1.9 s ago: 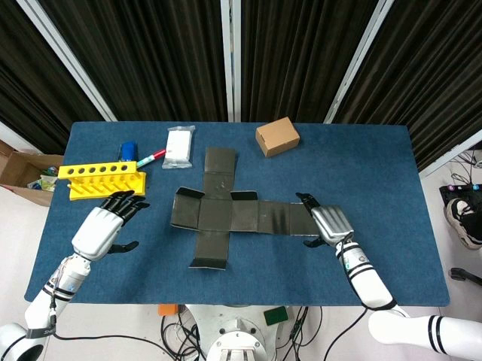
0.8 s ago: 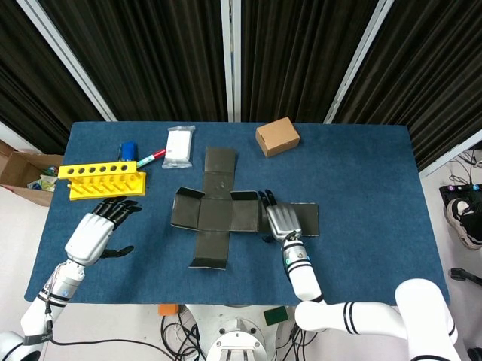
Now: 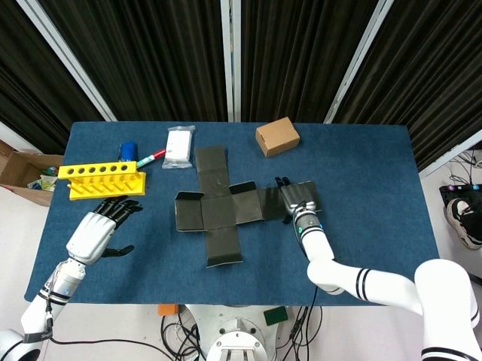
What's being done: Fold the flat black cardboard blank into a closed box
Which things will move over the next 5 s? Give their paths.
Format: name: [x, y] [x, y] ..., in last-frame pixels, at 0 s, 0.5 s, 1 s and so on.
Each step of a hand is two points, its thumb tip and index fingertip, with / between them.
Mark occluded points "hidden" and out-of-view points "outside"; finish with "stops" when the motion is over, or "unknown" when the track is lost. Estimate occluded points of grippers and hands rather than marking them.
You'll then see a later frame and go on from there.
black cardboard box blank: [232, 206] [232, 206] [232, 206] [232, 213] [232, 217] [229, 218] [230, 221] [229, 222] [231, 222] [224, 228] [219, 230]
left robot hand: [133, 247]/[142, 208] [133, 246]/[141, 207] [132, 245]/[139, 206] [133, 239]/[139, 201] [143, 236]/[150, 192] [160, 234]/[169, 190] [182, 240]/[190, 190] [196, 244]/[202, 193] [205, 250]/[209, 201] [209, 255]/[210, 208] [211, 257]/[208, 214]
right robot hand: [283, 222]/[276, 178] [274, 223]/[262, 181] [270, 223]/[261, 185] [271, 226]/[261, 188] [271, 230]/[259, 191] [267, 229]/[253, 190] [261, 227]/[244, 192] [253, 226]/[233, 195] [242, 227]/[223, 201] [233, 232]/[213, 204] [229, 232]/[203, 204]

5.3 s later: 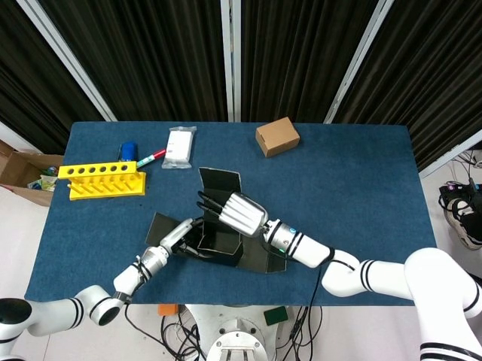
black cardboard box blank: [218, 229] [216, 220] [200, 202] [190, 187] [187, 186] [186, 191] [191, 196] [199, 208] [204, 211] stops
left robot hand: [212, 256]/[206, 218] [206, 251]/[199, 213] [189, 233]/[178, 198] [176, 219]/[163, 188] [177, 220]/[165, 188] [184, 229]/[170, 192] [187, 239]/[177, 199] [193, 248]/[190, 205] [199, 252]/[196, 209] [199, 253]/[195, 210] [203, 253]/[197, 210]
right robot hand: [228, 229]/[197, 204] [242, 220]/[211, 185] [271, 207]/[260, 161] [270, 205]/[275, 153] [242, 208]/[239, 158] [218, 210]/[198, 163] [213, 229]/[197, 211] [215, 242]/[203, 226] [217, 247]/[207, 234] stops

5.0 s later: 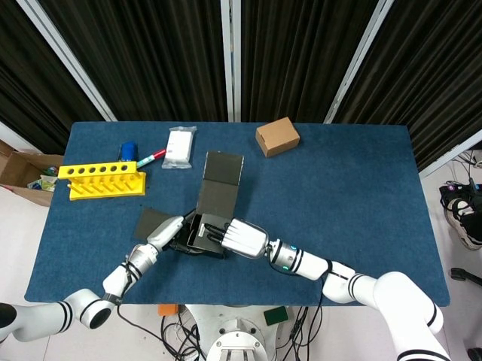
black cardboard box blank: [205, 212] [205, 212] [205, 211] [205, 210] [205, 210] [205, 209] [206, 210] [208, 211] [214, 211] [220, 212] [220, 212]
left robot hand: [203, 253]/[197, 210] [203, 252]/[197, 209] [204, 250]/[197, 209] [204, 250]/[197, 208] [204, 249]/[197, 209] [205, 247]/[197, 208] [205, 248]/[197, 209] [203, 249]/[200, 212] [203, 249]/[206, 218] [204, 251]/[208, 214] [201, 255]/[205, 218]
right robot hand: [218, 250]/[207, 236] [221, 251]/[209, 236] [224, 252]/[211, 236] [224, 252]/[211, 236] [225, 251]/[213, 233] [227, 250]/[218, 234] [229, 250]/[222, 236] [234, 247]/[223, 232] [242, 243]/[224, 226] [264, 238]/[240, 207] [276, 252]/[264, 207]

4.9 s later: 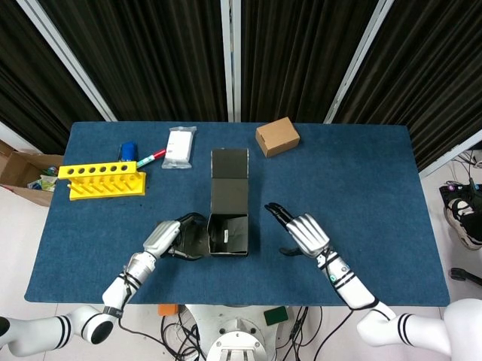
black cardboard box blank: [220, 212] [220, 212] [217, 209] [211, 194] [211, 185] [223, 205] [222, 206] [222, 205] [222, 208] stops
left robot hand: [203, 256]/[206, 220] [197, 251]/[197, 211] [187, 251]/[185, 210] [182, 252]/[179, 223] [186, 257]/[183, 223] [200, 234]/[203, 213] [203, 238]/[211, 216] [206, 238]/[216, 221] [207, 241]/[218, 226] [207, 245]/[219, 229] [208, 248]/[219, 232]
right robot hand: [279, 250]/[265, 206] [260, 260]/[262, 212] [233, 255]/[248, 211] [222, 235]/[240, 198] [225, 226]/[246, 188] [229, 251]/[243, 210] [231, 254]/[242, 210] [231, 250]/[242, 209] [234, 253]/[240, 212] [236, 256]/[241, 214] [236, 258]/[241, 215]

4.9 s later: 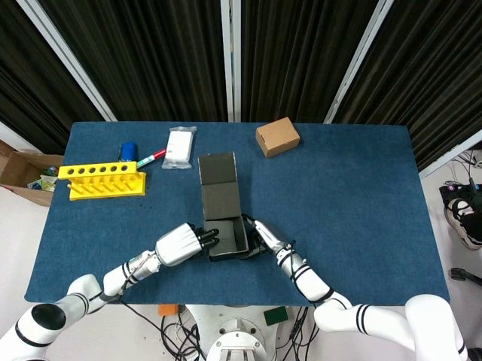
black cardboard box blank: [222, 211] [221, 212] [220, 211] [223, 196] [224, 191] [227, 193] [227, 194] [227, 195] [225, 206] [224, 225] [218, 225]
left robot hand: [208, 248]/[219, 232] [208, 247]/[216, 235] [206, 245]/[215, 233] [193, 241]/[208, 215] [190, 242]/[198, 202] [196, 242]/[196, 195] [202, 239]/[202, 193] [210, 240]/[209, 197] [210, 248]/[207, 204] [207, 244]/[207, 201] [198, 236]/[201, 193]
right robot hand: [236, 257]/[242, 215] [235, 259]/[240, 217] [233, 257]/[238, 215] [232, 242]/[241, 201] [234, 239]/[242, 195] [247, 243]/[253, 197] [268, 240]/[271, 194] [271, 229]/[275, 193] [245, 208]/[247, 183] [219, 207]/[218, 181] [217, 221]/[218, 196]

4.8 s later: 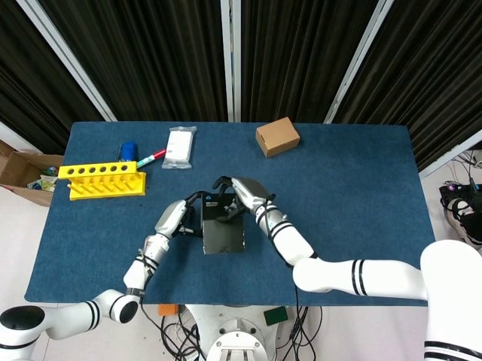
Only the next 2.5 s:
black cardboard box blank: [223, 223] [211, 226] [211, 226] [211, 222] [214, 218] [216, 221]
left robot hand: [203, 235]/[205, 193] [190, 238]/[194, 193] [182, 240]/[180, 196] [179, 241]/[175, 197] [177, 241]/[175, 195] [172, 241]/[168, 193]
right robot hand: [218, 219]/[218, 194] [217, 224]/[218, 199] [216, 236]/[209, 206] [215, 241]/[203, 211] [220, 235]/[208, 211] [227, 232]/[216, 206]

